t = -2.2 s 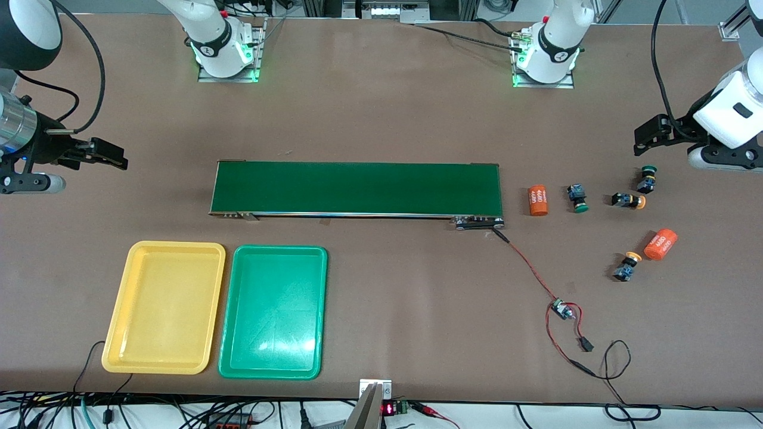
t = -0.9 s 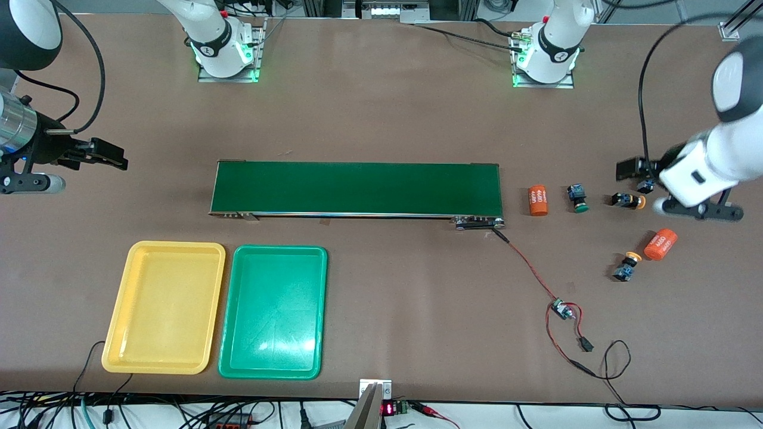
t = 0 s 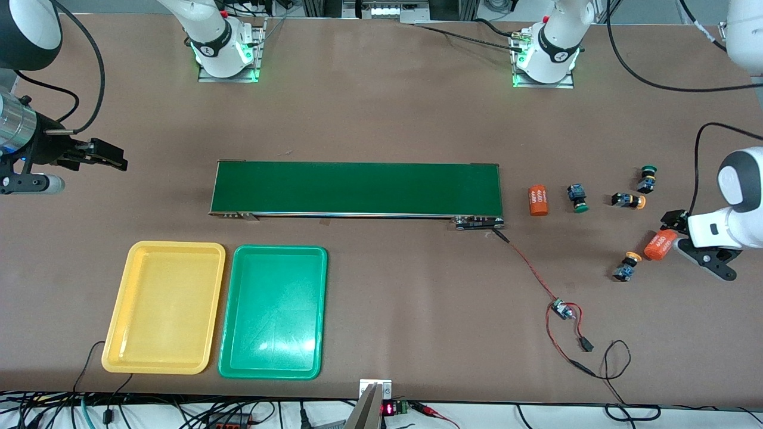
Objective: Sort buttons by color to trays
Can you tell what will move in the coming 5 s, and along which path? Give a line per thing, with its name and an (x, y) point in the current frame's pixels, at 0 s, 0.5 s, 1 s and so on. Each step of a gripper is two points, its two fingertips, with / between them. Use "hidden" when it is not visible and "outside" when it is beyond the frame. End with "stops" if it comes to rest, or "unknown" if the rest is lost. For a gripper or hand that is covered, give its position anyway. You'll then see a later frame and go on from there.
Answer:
orange cylinder: (659, 244) (659, 244) (640, 236) (621, 227) hidden hidden (469, 191) hidden (454, 178) (447, 185) (440, 189)
robot's left gripper: (664, 228)/(696, 249) (652, 238)/(679, 256) (647, 242)/(661, 252) (626, 220)/(638, 235) (527, 192)/(530, 210) (475, 182)/(476, 199) (472, 178)/(473, 201) (480, 170)/(490, 203) (510, 183)/(543, 204) (588, 226)/(626, 235) (610, 260)/(645, 276)

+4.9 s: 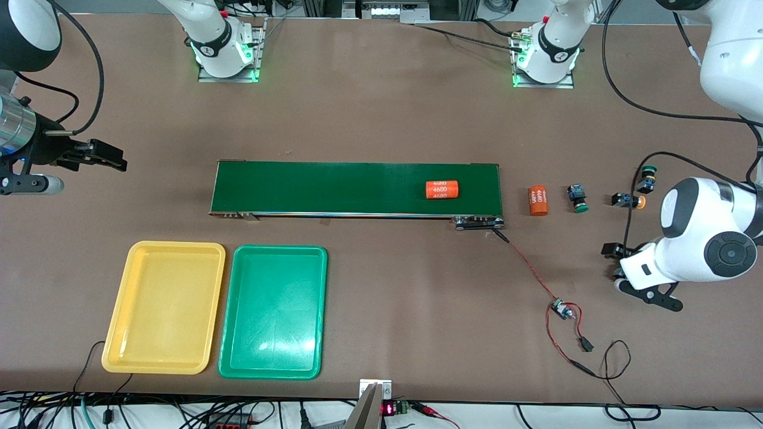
orange cylinder: (441, 189) (433, 189) (425, 189) (417, 188) (409, 188) (402, 188) (393, 188) (385, 188) (376, 188) (368, 188) (360, 188)
yellow push button: (627, 266) (623, 260) (619, 255) (589, 232) (512, 193) (465, 185) (462, 185) (459, 186) (450, 186) (442, 186) (434, 186)
robot's left gripper: (608, 254)/(643, 267) (612, 268)/(642, 286) (615, 263)/(627, 272) (590, 232)/(601, 238) (502, 193)/(513, 198) (467, 189)/(478, 191) (459, 188)/(484, 192) (493, 196)/(530, 197) (569, 214)/(605, 217) (603, 210)/(634, 228) (614, 211)/(645, 230)

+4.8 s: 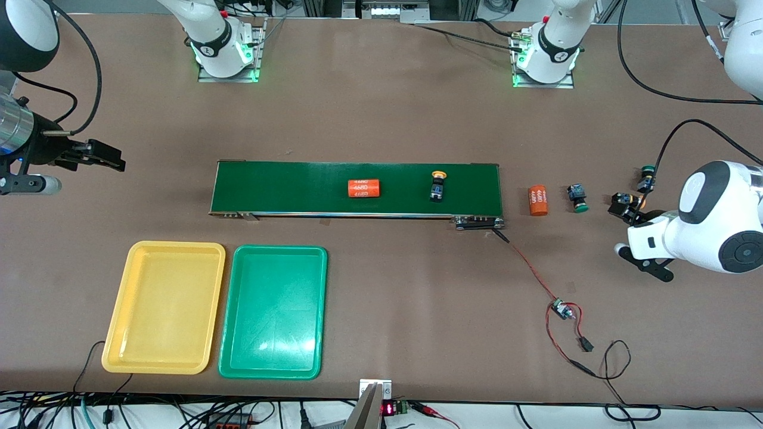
orange cylinder: (364, 188) (356, 188) (348, 188) (340, 188) (331, 188) (324, 187) (316, 187) (309, 187) (301, 187) (293, 187) (286, 187)
yellow push button: (438, 186) (430, 185) (422, 185) (414, 185) (407, 185) (399, 185) (391, 185) (384, 185) (376, 185) (368, 185) (360, 185)
yellow push button: (628, 200) (628, 200) (628, 200) (628, 200) (628, 200) (624, 198) (596, 193) (562, 189) (515, 186) (470, 183) (454, 184)
robot's left gripper: (613, 210)/(644, 227) (617, 206)/(645, 229) (625, 190)/(637, 219) (631, 186)/(634, 216) (621, 179)/(623, 206) (624, 195)/(625, 205) (603, 195)/(609, 205) (552, 192)/(562, 198) (505, 189)/(515, 194) (456, 186)/(467, 190) (446, 189)/(466, 196)
robot's right gripper: (78, 166)/(122, 167) (77, 166)/(120, 167) (77, 166)/(121, 167) (78, 166)/(121, 166) (88, 156)/(130, 157) (110, 145)/(149, 146) (124, 144)/(164, 144) (149, 145)/(189, 146) (185, 157)/(222, 158) (210, 167)/(246, 166) (228, 170)/(263, 171)

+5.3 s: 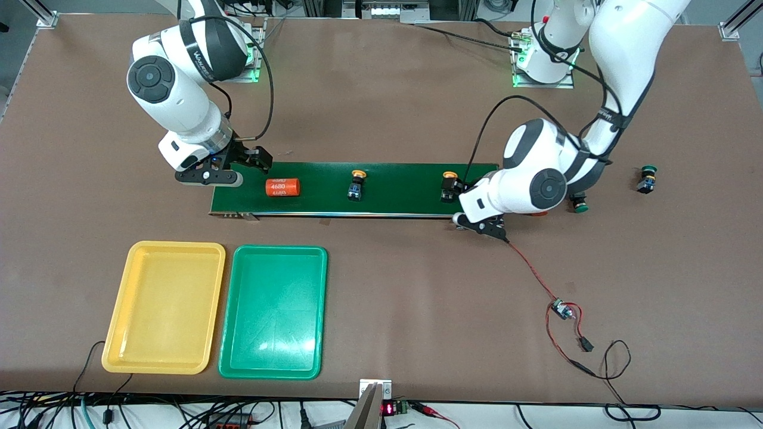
orange cylinder: (283, 187) (275, 187) (268, 187) (259, 187) (251, 187) (243, 187) (235, 187) (229, 186) (223, 186) (216, 186) (207, 190)
yellow push button: (356, 185) (349, 185) (342, 185) (334, 185) (326, 185) (318, 185) (311, 183) (305, 183) (271, 195) (227, 212) (182, 231)
yellow push button: (449, 186) (441, 186) (434, 186) (426, 186) (418, 186) (411, 186) (403, 186) (396, 185) (390, 185) (383, 185) (376, 185)
orange cylinder: (538, 200) hidden (538, 200) (538, 200) (537, 200) (536, 195) (514, 184) hidden hidden (436, 181) (430, 183)
robot's left gripper: (446, 188)/(475, 199) (506, 198)/(542, 207) (540, 202)/(576, 204) (522, 195)/(554, 196) (531, 204)/(560, 205) (530, 202)/(545, 204) (489, 185)/(505, 190) (460, 173)/(472, 186) (449, 180)/(453, 196) (437, 168)/(440, 197) (479, 184)/(490, 216)
robot's right gripper: (229, 170)/(264, 171) (250, 175)/(284, 176) (274, 177)/(307, 180) (276, 182)/(309, 182) (278, 182)/(311, 182) (287, 184)/(319, 183) (295, 191)/(323, 190) (303, 194)/(314, 194) (288, 204)/(300, 204) (234, 224)/(247, 224) (165, 243)/(178, 242)

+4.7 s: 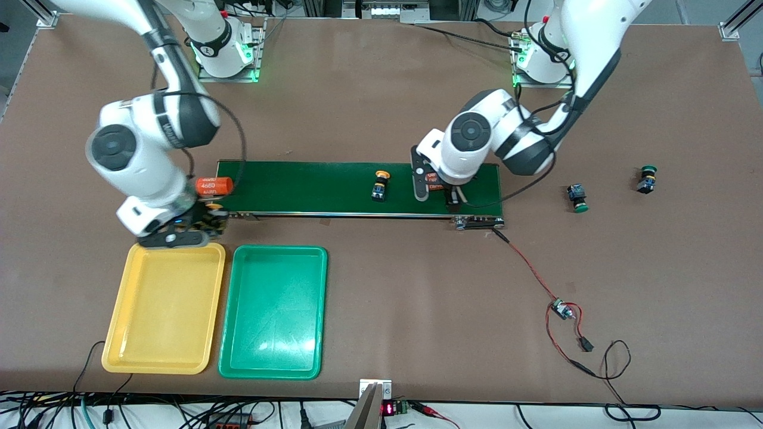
yellow push button: (211, 218) (164, 238) (160, 251) (161, 259) (160, 268) stops
yellow push button: (380, 185) (373, 185) (366, 185) (360, 185) (353, 185) (345, 185) (337, 185) (330, 185) (323, 185) (316, 185) (309, 185)
orange cylinder: (436, 181) (426, 184) (419, 186) (412, 185) (405, 185) (398, 185) (391, 185) (383, 185) (376, 185) (369, 185) (361, 185)
green push button: (578, 198) (578, 198) (578, 198) (578, 198) (578, 198) (561, 196) (541, 194) (521, 192) (468, 180) (447, 184) (439, 187)
robot's left gripper: (444, 173)/(449, 205) (508, 194)/(524, 226) (557, 203)/(587, 221) (588, 205)/(622, 211) (564, 197)/(594, 199) (559, 195)/(582, 196) (566, 200)/(579, 200) (522, 193)/(536, 195) (457, 173)/(471, 177) (439, 181)/(456, 185) (461, 180)/(492, 185)
robot's right gripper: (202, 233)/(215, 232) (156, 250)/(170, 249) (153, 263)/(165, 262) (155, 269)/(167, 268) (140, 271)/(173, 269) (159, 251)/(195, 251) (216, 223)/(250, 225) (251, 209)/(285, 210) (270, 194)/(303, 197) (280, 185)/(312, 189) (270, 189)/(302, 193)

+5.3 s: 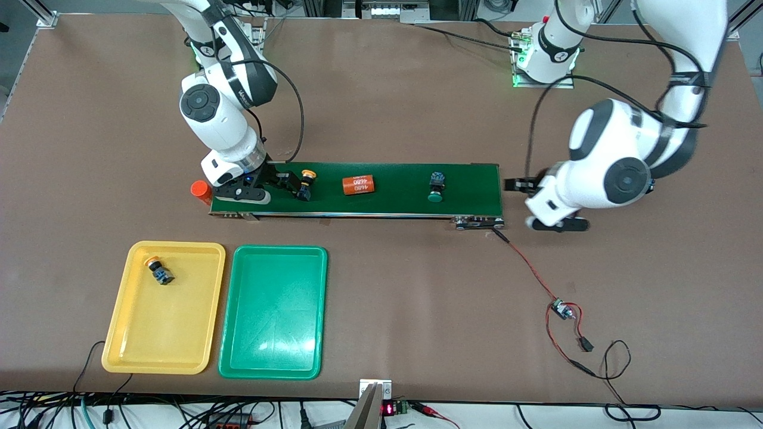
yellow push button: (305, 185) (298, 185) (291, 185) (284, 185) (274, 188) (246, 205) (217, 222) (200, 245) (193, 253) (188, 259) (186, 263)
orange cylinder: (358, 185) (350, 185) (344, 185) (337, 185) (330, 185) (323, 184) (316, 184) (310, 184) (304, 184) (297, 184) (291, 184)
green push button: (436, 187) (429, 187) (422, 187) (415, 187) (408, 187) (401, 187) (395, 187) (389, 187) (383, 187) (375, 187) (370, 187)
green push button: (646, 180) hidden (646, 180) (646, 180) (645, 180) (637, 180) (629, 180) (581, 182) (500, 177) (470, 182) (463, 182)
robot's left gripper: (507, 185)/(541, 186) (573, 195)/(608, 196) (635, 183)/(670, 188) (639, 185)/(670, 195) (633, 180)/(662, 190) (631, 170)/(648, 177) (629, 170)/(639, 175) (570, 178)/(580, 183) (487, 173)/(498, 178) (463, 181)/(473, 185) (456, 178)/(479, 189)
robot's right gripper: (262, 192)/(294, 195) (263, 186)/(295, 188) (264, 185)/(295, 187) (265, 186)/(293, 188) (272, 189)/(285, 189) (263, 198)/(275, 199) (209, 229)/(222, 228) (193, 250)/(206, 249) (184, 263)/(197, 262) (176, 272)/(189, 271) (174, 279)/(188, 277)

